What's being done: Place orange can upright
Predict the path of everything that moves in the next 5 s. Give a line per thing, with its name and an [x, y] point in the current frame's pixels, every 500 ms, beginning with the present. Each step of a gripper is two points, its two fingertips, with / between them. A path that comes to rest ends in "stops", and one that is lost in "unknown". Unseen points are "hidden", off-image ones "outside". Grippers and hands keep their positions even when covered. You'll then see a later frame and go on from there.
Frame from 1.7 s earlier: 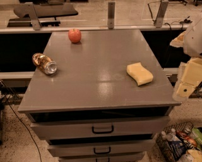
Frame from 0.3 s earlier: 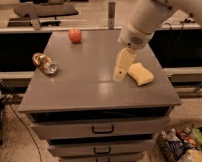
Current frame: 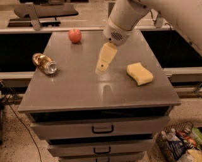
orange can: [45, 64] [45, 64] [45, 64] [45, 64] [45, 64] [45, 64] [45, 64] [46, 62] [49, 59] [51, 54] [53, 49]
robot gripper: [99, 73]/[105, 35] [93, 71]/[98, 34] [74, 65]/[81, 31] [51, 59]/[64, 31] [37, 61]/[63, 40] [33, 62]/[61, 43] [30, 65]/[61, 47] [33, 67]/[59, 50] [43, 66]/[56, 52] [45, 60]/[57, 48] [48, 55]/[59, 43]

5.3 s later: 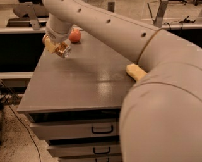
orange can: [57, 46] [59, 49] [60, 47] [61, 43] [58, 44] [55, 46] [53, 52] [55, 57] [55, 60] [56, 62] [57, 63]
robot gripper: [51, 53]/[61, 41] [52, 55]/[61, 43] [52, 51]/[62, 40] [52, 47]/[63, 36] [50, 46]/[62, 36] [46, 48]/[60, 38] [44, 53]/[59, 44] [45, 58]/[60, 49] [45, 62]/[61, 53] [45, 68]/[64, 55] [50, 74]/[76, 54]

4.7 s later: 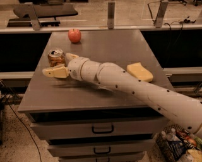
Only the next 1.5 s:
robot gripper: [44, 72]/[67, 55] [53, 75]/[81, 53] [68, 75]/[95, 50] [86, 72]/[109, 45]

